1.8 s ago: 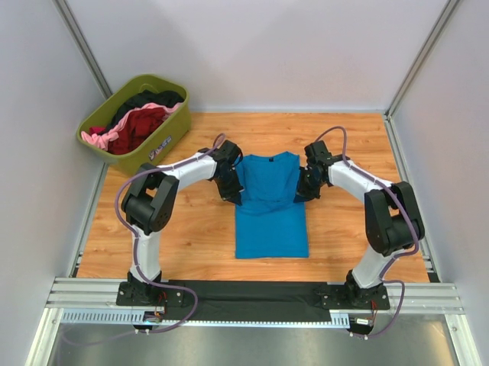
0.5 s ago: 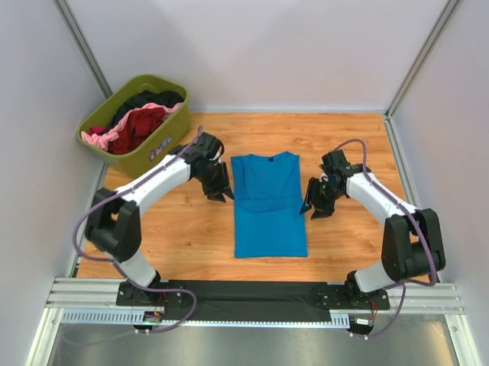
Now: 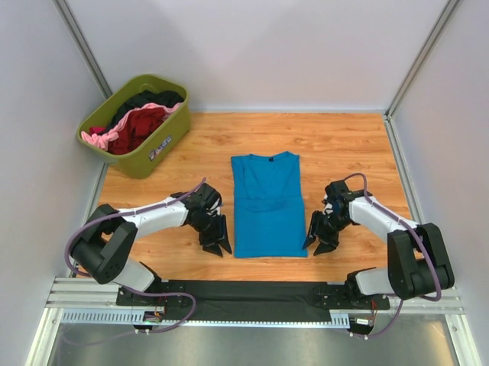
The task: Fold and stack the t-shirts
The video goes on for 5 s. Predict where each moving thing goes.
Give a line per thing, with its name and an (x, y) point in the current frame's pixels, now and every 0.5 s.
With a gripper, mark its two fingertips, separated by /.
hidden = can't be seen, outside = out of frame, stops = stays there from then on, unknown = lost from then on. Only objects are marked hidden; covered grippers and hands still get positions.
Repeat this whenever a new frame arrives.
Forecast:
blue t-shirt: (270, 207) (270, 207) (270, 207) (268, 207) (266, 208) (264, 200) (264, 192) (264, 187) (264, 180) stops
robot's left gripper: (223, 255)/(231, 252) (231, 256)/(238, 253) (236, 256)/(236, 256) (233, 253)/(233, 253) (229, 251)/(229, 251) (229, 219)/(229, 219) (231, 174)/(231, 174) (227, 164)/(227, 164) (236, 152)/(236, 152) (237, 148)/(243, 144) (230, 188)/(236, 186)
robot's right gripper: (303, 249)/(313, 254) (300, 253)/(308, 257) (303, 255)/(304, 256) (304, 254)/(304, 254) (308, 250)/(308, 250) (306, 214)/(306, 214) (300, 176)/(300, 176) (290, 161)/(290, 161) (295, 158)/(295, 158) (297, 156)/(308, 162) (294, 190)/(302, 194)

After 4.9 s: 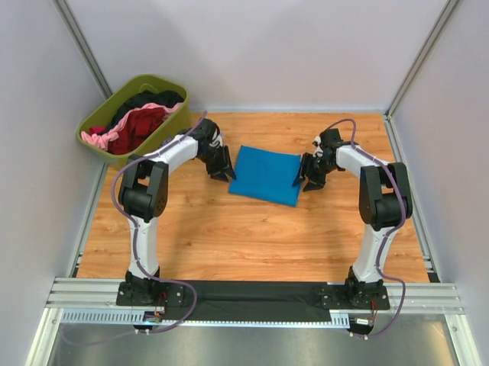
blue t-shirt: (266, 175) (260, 182) (248, 196) (241, 204) (241, 204) (241, 204) (244, 206) (248, 209) stops
robot's left gripper: (229, 180)/(236, 178) (232, 200)/(232, 200) (222, 230)/(222, 230) (208, 227)/(215, 224) (195, 206)/(202, 202) (199, 196)/(205, 194) (201, 187)/(207, 184) (208, 187)/(214, 185) (214, 185)/(219, 183) (217, 180)/(220, 180) (220, 182)/(223, 181)
robot's right gripper: (294, 185)/(303, 190) (295, 207)/(297, 208) (292, 234)/(294, 235) (278, 202)/(287, 204) (283, 225)/(284, 226) (279, 215)/(289, 216) (280, 220)/(280, 220) (280, 225)/(288, 226) (272, 179)/(283, 179) (272, 180)/(279, 179) (272, 184)/(279, 184)

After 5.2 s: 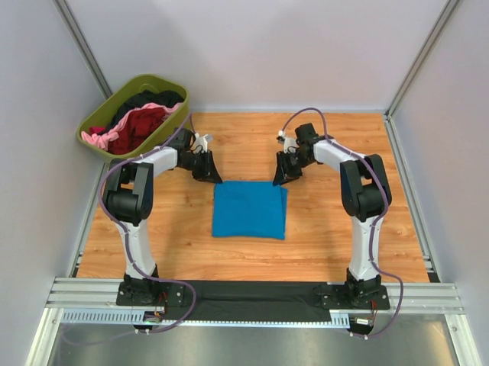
blue t-shirt: (249, 209) (254, 201) (255, 200) (255, 198) (254, 198) (250, 199) (250, 200) (250, 200) (250, 200) (249, 199) (249, 196)
robot's left gripper: (221, 182)/(222, 182) (227, 171)/(227, 171) (229, 165)/(229, 165) (221, 162)/(228, 161) (222, 198)/(230, 197) (213, 221)/(223, 216) (209, 180)/(219, 178) (218, 168)/(225, 168) (223, 171)/(224, 171) (222, 170)/(222, 170) (218, 168)/(218, 168)
robot's right gripper: (274, 184)/(277, 184) (278, 175)/(280, 175) (285, 175)/(285, 175) (287, 174)/(301, 176) (283, 188)/(294, 193) (275, 186)/(283, 188) (273, 173)/(283, 174) (275, 176)/(282, 176) (275, 175)/(278, 175) (278, 170)/(278, 170) (279, 179)/(279, 179)

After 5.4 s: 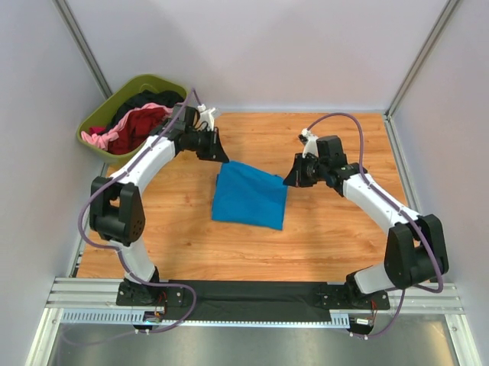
blue t-shirt: (250, 196) (252, 193) (252, 193) (252, 193) (252, 192) (252, 190) (250, 190) (250, 190) (250, 190) (250, 191) (259, 188)
robot's left gripper: (228, 160)/(228, 160) (236, 156)/(237, 156) (219, 156)/(225, 156) (229, 165)/(235, 165) (226, 165)/(230, 164) (223, 166)/(231, 165) (214, 205)/(222, 203) (226, 190)/(233, 188) (219, 204)/(227, 201) (210, 200)/(218, 197) (204, 206)/(212, 203)
robot's right gripper: (285, 182)/(285, 182) (291, 180)/(291, 180) (288, 172)/(300, 174) (285, 180)/(292, 182) (281, 166)/(291, 168) (275, 183)/(279, 184) (281, 211)/(285, 213) (263, 198)/(265, 199) (277, 205)/(282, 206) (278, 188)/(290, 191) (285, 188)/(285, 188)

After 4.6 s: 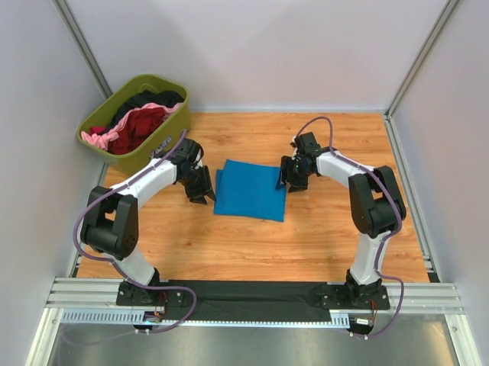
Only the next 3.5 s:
blue t-shirt: (250, 191) (260, 188) (314, 155) (341, 140) (348, 137) stops
robot's left gripper: (208, 203)/(216, 200) (204, 205)/(212, 202) (200, 217)/(208, 213) (200, 218)/(208, 214) (200, 212)/(209, 207) (199, 203)/(221, 194) (201, 177)/(222, 172) (193, 177)/(212, 175)
robot's right gripper: (277, 188)/(288, 191) (292, 182)/(292, 182) (341, 145)/(341, 145) (371, 134)/(371, 134) (375, 129)/(378, 130) (372, 108)/(396, 118) (341, 143)/(365, 157) (333, 168)/(353, 182)

